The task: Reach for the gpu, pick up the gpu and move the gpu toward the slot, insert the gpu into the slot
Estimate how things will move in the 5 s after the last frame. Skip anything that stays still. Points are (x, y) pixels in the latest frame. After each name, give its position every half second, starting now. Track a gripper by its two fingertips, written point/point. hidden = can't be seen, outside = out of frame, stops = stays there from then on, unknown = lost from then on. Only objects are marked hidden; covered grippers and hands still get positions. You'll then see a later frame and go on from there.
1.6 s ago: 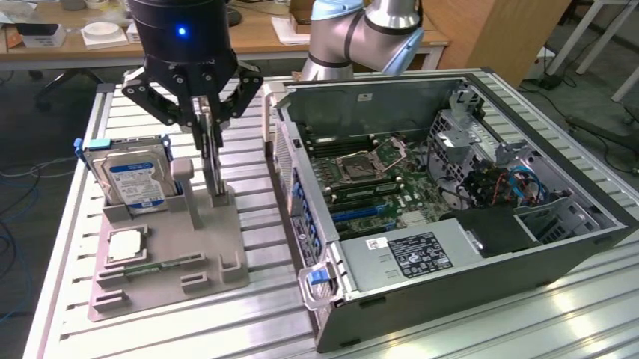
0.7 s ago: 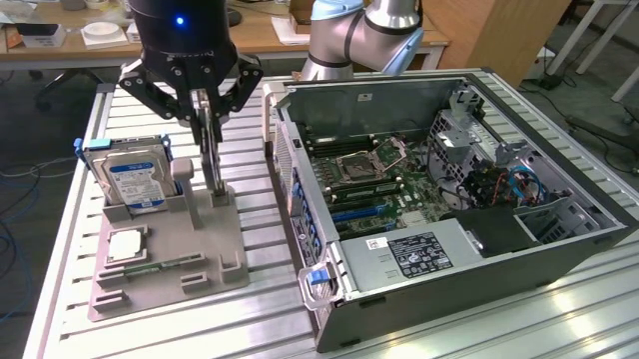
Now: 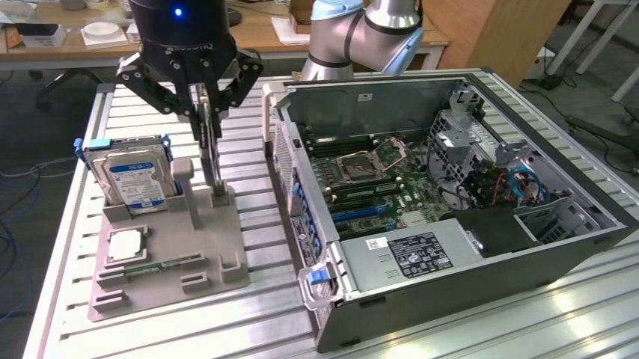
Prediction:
graphics card: (208, 134) (207, 130) (206, 126) (205, 123) (205, 120) (205, 120) (208, 119) (211, 119) (215, 118) (220, 118) (224, 118)
gripper: (216, 138)/(201, 140) (216, 135)/(200, 137) (215, 132)/(200, 134) (215, 130)/(199, 132) (214, 128)/(199, 129) (214, 127)/(199, 129) (216, 127)/(200, 129) (221, 126)/(205, 128) (223, 127)/(208, 129) (226, 127)/(211, 129) (231, 127)/(216, 129)

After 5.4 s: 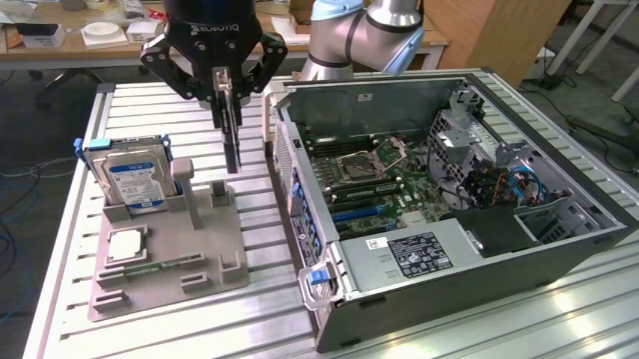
graphics card: (228, 118) (233, 118) (238, 117) (243, 117) (246, 117) (251, 117) (253, 117) (257, 117) (261, 117) (265, 116) (268, 116)
gripper: (236, 126)/(220, 128) (240, 126)/(225, 127) (245, 125)/(230, 127) (249, 125)/(234, 126) (253, 124)/(238, 126) (256, 126)/(241, 128) (259, 127)/(244, 129) (261, 127)/(247, 128) (265, 126)/(250, 128) (269, 126)/(254, 128) (272, 126)/(257, 127)

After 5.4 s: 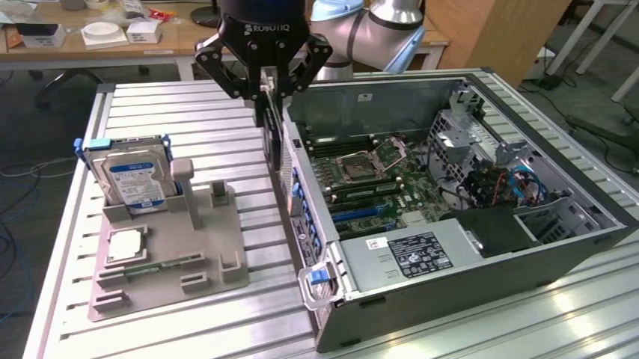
graphics card: (272, 116) (275, 115) (279, 115) (284, 115) (288, 115) (292, 114) (296, 114) (300, 114) (303, 113) (307, 113) (310, 113)
gripper: (275, 125)/(260, 127) (278, 125)/(263, 127) (281, 125)/(267, 126) (286, 124)/(271, 126) (289, 124)/(274, 126) (293, 124)/(279, 125) (297, 123)/(283, 125) (301, 123)/(287, 124) (304, 122)/(290, 124) stops

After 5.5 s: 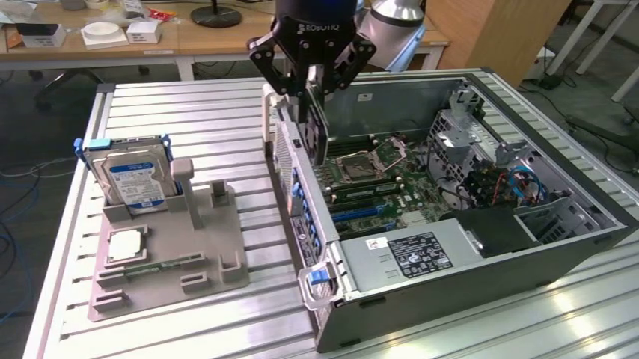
graphics card: (313, 113) (318, 113) (323, 112) (328, 112) (331, 112) (334, 111) (337, 111) (341, 111) (344, 111) (347, 111) (350, 110)
gripper: (314, 121)/(300, 123) (318, 121)/(305, 123) (322, 120)/(309, 122) (326, 120)/(313, 122) (330, 120)/(317, 121) (333, 119)/(320, 121) (336, 119)/(323, 121) (339, 119)/(326, 120) (342, 118)/(329, 120) stops

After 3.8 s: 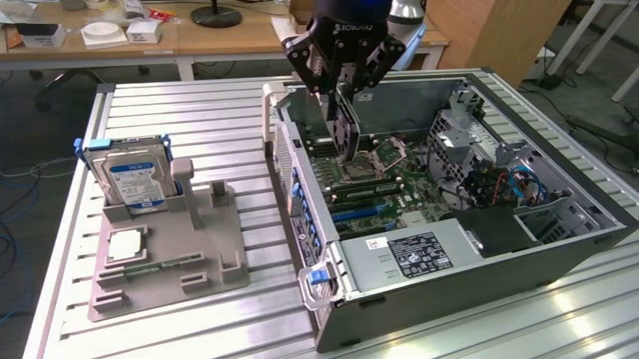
graphics card: (342, 111) (345, 111) (348, 111) (351, 110) (354, 110) (356, 110) (359, 110) (361, 110) (364, 109) (368, 109) (371, 109)
gripper: (341, 119)/(328, 120) (343, 118)/(330, 120) (346, 118)/(333, 120) (348, 118)/(335, 119) (350, 118)/(338, 119) (352, 117)/(340, 119) (354, 117)/(342, 119) (357, 117)/(345, 118) (361, 117)/(348, 118) (364, 116)/(351, 118) (367, 116)/(355, 117)

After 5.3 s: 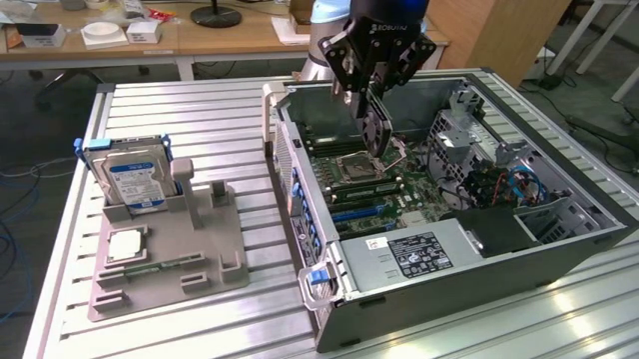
graphics card: (372, 109) (375, 108) (379, 108) (382, 108) (384, 108) (387, 107) (390, 107) (404, 106) (409, 106) (411, 106) (414, 106)
gripper: (369, 116)/(357, 117) (372, 115)/(359, 117) (374, 115)/(362, 117) (377, 115)/(365, 116) (380, 115)/(367, 116) (383, 114)/(371, 116) (386, 114)/(374, 116) (388, 114)/(377, 115) (403, 112)/(392, 114) (406, 112)/(395, 113) (409, 112)/(398, 113)

